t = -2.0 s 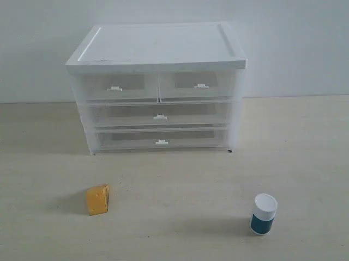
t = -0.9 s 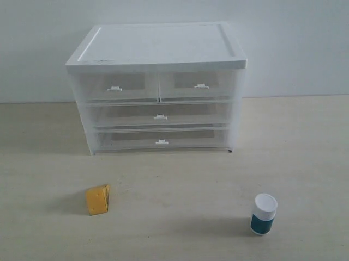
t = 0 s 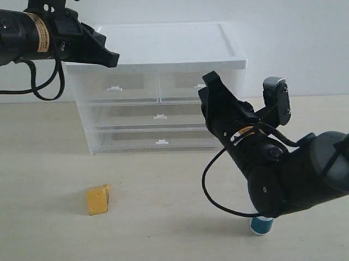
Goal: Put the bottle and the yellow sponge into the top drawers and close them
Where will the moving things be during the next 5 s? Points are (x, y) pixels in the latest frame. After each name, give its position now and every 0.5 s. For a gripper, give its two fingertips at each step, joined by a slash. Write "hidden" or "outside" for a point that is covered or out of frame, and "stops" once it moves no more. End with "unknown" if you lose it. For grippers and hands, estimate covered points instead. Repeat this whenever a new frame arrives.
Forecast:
small clear plastic drawer: (197, 83) (197, 83) (197, 83) (197, 83) (198, 85) (201, 93) (203, 101) (202, 108) stops
robot's left gripper: (101, 41)/(103, 42) (117, 50)/(119, 51) (117, 50)/(119, 51) (117, 51)/(119, 51) (116, 51)/(118, 52) (116, 51)/(118, 52) (116, 51)/(117, 52) (115, 51)/(117, 52) (115, 51)/(117, 52) (113, 53)/(115, 53) (109, 55)/(111, 56)
robot's right gripper: (203, 93)/(204, 93) (207, 90)/(207, 102) (203, 79)/(204, 96) (193, 83)/(194, 88) (196, 92)/(196, 93) (194, 108)/(194, 109) (198, 120)/(198, 120) (187, 123)/(190, 134) (172, 139)/(189, 167) (156, 166)/(166, 168) (186, 166)/(186, 166)

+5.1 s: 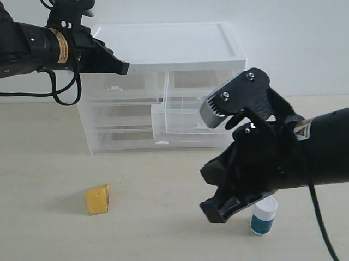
white bottle with teal label: (263, 214) (263, 214) (263, 214) (261, 215) (249, 191) (211, 89) (194, 85) (189, 98) (185, 102) (193, 103) (213, 105)
robot's right gripper: (202, 172)/(202, 172) (252, 217)/(279, 185) (244, 221)/(271, 195) (250, 217)/(264, 205) (234, 187)/(250, 174) (197, 71)/(215, 74) (186, 76)/(202, 80) (184, 78)/(211, 83) (180, 85)/(180, 85) (165, 89)/(165, 89) (193, 84)/(193, 84)

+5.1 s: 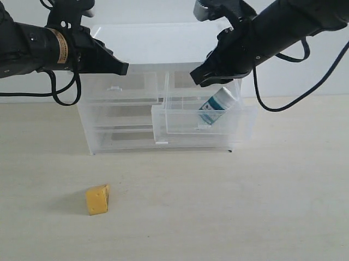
white bottle with teal label: (218, 105) (218, 109) (214, 111) (199, 113) (195, 117) (195, 117) (195, 117) (194, 110) hidden hidden (195, 111)
small clear plastic drawer: (202, 108) (202, 108) (202, 108) (202, 108) (202, 108) (202, 108) (202, 108) (200, 101) stops
robot's right gripper: (199, 82)/(200, 82) (209, 76)/(209, 76) (225, 95)/(225, 95) (217, 107)/(217, 107) (224, 90)/(224, 90) (206, 133)/(206, 133) (202, 132)/(202, 132) (201, 112)/(201, 112) (204, 117)/(204, 117) (209, 127)/(209, 127) (184, 113)/(191, 83)

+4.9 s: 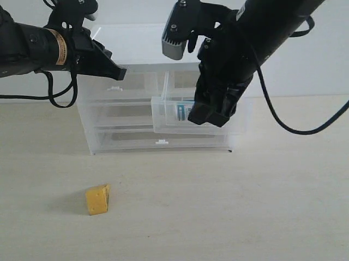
white bottle with teal label: (195, 111) (195, 111) (198, 116) (201, 124) (201, 124) (201, 121) (200, 105) hidden (196, 82) (196, 82) hidden
small clear plastic drawer: (201, 101) (201, 102) (203, 106) (207, 112) (207, 112) (206, 110) (204, 96) (197, 84) stops
robot's left gripper: (107, 57)/(109, 58) (107, 57)/(109, 58) (107, 57)/(109, 58) (107, 57)/(109, 58) (107, 57)/(109, 58) (107, 57)/(109, 58) (107, 57)/(109, 58) (109, 59)/(111, 60) (92, 40)/(94, 41) (96, 81)/(98, 83) (64, 28)/(66, 30)
robot's right gripper: (195, 121)/(202, 91) (172, 125)/(178, 99) (175, 108)/(176, 106) (181, 127)/(184, 104) (216, 137)/(216, 137) (218, 139)/(218, 139) (205, 108)/(205, 108) (204, 84)/(204, 84) (228, 88)/(228, 88) (204, 31)/(205, 31) (138, 73)/(138, 73)

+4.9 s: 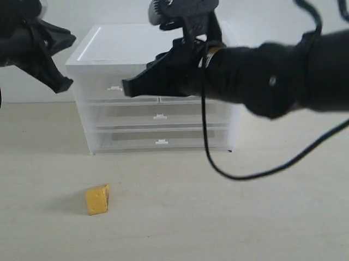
small clear plastic drawer: (119, 85) (119, 85) (119, 85) (119, 85) (119, 85) (119, 85) (119, 85) (118, 86) (116, 89) (114, 93) (110, 99)
robot's left gripper: (69, 36)/(71, 38) (69, 37)/(71, 38) (80, 55)/(82, 56) (76, 58)/(77, 58) stops
robot's right gripper: (150, 69)/(150, 69) (125, 97)/(125, 97) (120, 102)/(129, 120) (128, 90)/(135, 110) (114, 82)/(121, 103) (125, 85)/(128, 95) (121, 80)/(126, 97) (110, 79)/(117, 95) (114, 88)/(114, 89) (110, 94)/(111, 95) (104, 115)/(104, 116)

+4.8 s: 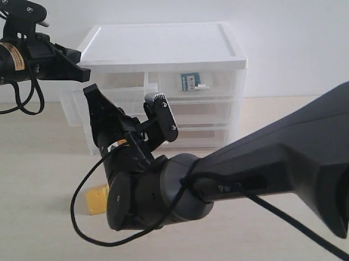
small clear plastic drawer: (112, 97) (108, 103) (104, 109) (100, 115) (98, 119) stops
robot's right gripper: (106, 108)/(106, 108) (102, 125)/(103, 126) (94, 126)/(99, 134) (71, 141)/(103, 160) (81, 183)/(96, 175) outside/(72, 229) outside/(81, 232) (128, 220)/(151, 198) outside/(70, 237) outside (184, 219)/(184, 219)

